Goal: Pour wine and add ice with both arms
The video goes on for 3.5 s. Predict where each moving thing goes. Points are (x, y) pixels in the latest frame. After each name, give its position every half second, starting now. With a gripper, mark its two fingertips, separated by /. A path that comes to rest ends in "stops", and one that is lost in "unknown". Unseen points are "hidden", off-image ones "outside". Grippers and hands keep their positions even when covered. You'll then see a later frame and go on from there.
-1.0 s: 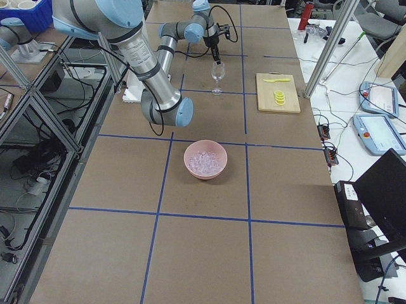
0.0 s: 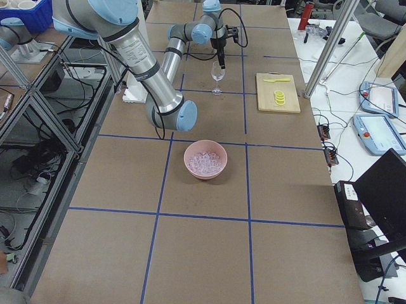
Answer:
robot's right gripper: (223, 59)/(224, 70) (239, 84)/(244, 96) (243, 128)/(252, 143) (226, 175)/(231, 194) (214, 192)/(217, 213) (210, 199)/(212, 221) (211, 202)/(213, 226) (212, 201)/(213, 225)

